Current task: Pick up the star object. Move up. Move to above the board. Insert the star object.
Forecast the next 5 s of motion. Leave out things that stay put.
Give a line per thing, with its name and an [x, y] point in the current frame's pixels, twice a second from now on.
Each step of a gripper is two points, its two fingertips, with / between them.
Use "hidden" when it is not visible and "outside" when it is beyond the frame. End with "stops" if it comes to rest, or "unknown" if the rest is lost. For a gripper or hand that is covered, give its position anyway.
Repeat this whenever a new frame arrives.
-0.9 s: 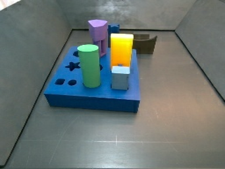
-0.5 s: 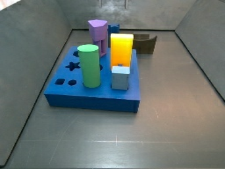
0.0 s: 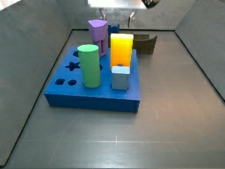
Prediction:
blue star peg: [114, 36] [114, 36] [114, 36] [115, 36] [115, 35] [114, 31] [114, 21] [113, 8] [112, 4] [111, 2] [109, 1]
gripper: [128, 28]/[107, 28] [127, 33]/[107, 34] [126, 35]/[106, 35] [120, 35]/[111, 35] [120, 34]/[111, 34] [119, 31]/[110, 32] [120, 19]/[110, 19] [120, 2]/[109, 3] outside outside outside

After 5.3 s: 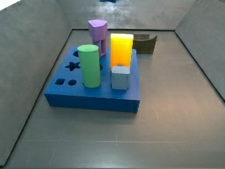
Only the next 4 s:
blue star peg: [108, 0] [100, 2] [84, 15] [77, 27] [71, 40] [66, 50] [66, 50] [68, 52] [72, 56]
gripper: outside outside [94, 6]/[77, 4] [79, 29]/[66, 28] [78, 43]/[66, 41] [74, 49]/[64, 46] [74, 49]/[64, 46] [75, 49]/[66, 45] [80, 55]/[71, 51]

